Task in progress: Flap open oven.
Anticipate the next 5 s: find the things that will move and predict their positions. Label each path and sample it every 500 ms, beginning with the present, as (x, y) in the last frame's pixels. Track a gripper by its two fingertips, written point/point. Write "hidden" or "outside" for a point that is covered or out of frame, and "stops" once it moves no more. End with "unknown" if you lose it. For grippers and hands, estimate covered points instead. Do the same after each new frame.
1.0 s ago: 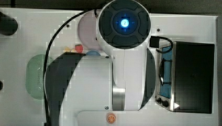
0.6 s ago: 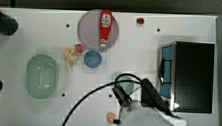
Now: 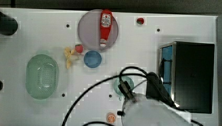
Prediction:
blue oven door with black handle: (166, 72) (166, 72) (166, 72) (166, 72) (166, 72) (166, 72) (166, 72) (157, 71) (149, 70) (147, 70) (146, 70)
gripper: (134, 103)/(127, 92) (141, 93)/(135, 86) (163, 79)/(157, 76) (179, 81)/(173, 80) (173, 76)/(168, 75) (173, 75)/(167, 75) (167, 75)/(161, 75) (153, 69)/(148, 70) (136, 72)/(131, 72) (134, 73)/(130, 73) (126, 68)/(122, 66)

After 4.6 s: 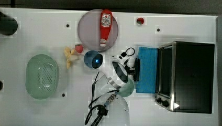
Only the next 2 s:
gripper: (134, 72)/(130, 73) (125, 66)/(121, 65) (121, 54)/(115, 49) (130, 68)/(123, 60) (125, 64)/(121, 57)

